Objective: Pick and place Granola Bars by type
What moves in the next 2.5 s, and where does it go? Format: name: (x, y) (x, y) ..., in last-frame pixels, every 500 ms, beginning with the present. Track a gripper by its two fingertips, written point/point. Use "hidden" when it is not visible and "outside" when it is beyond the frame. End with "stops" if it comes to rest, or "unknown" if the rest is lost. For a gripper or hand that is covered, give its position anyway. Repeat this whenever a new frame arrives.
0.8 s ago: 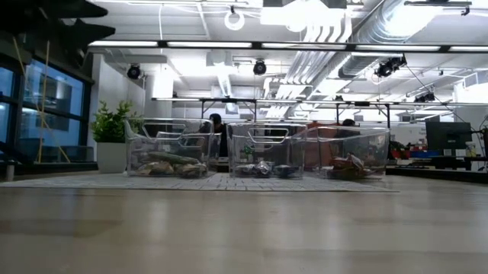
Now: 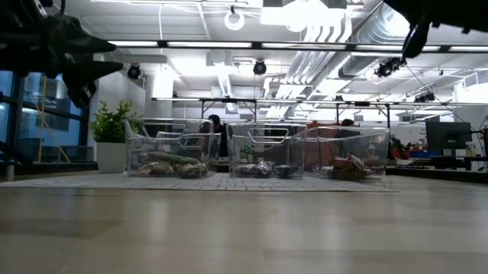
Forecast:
robot's left gripper: (121, 66)/(115, 50) (124, 69)/(120, 54) (127, 73)/(123, 60) (120, 71)/(110, 65) (110, 88)/(94, 86) (110, 88)/(94, 86)
robot's right gripper: outside (387, 6)/(387, 6) (379, 27)/(379, 27) (379, 58)/(379, 58) (376, 61)/(376, 61) (376, 61)/(376, 61)

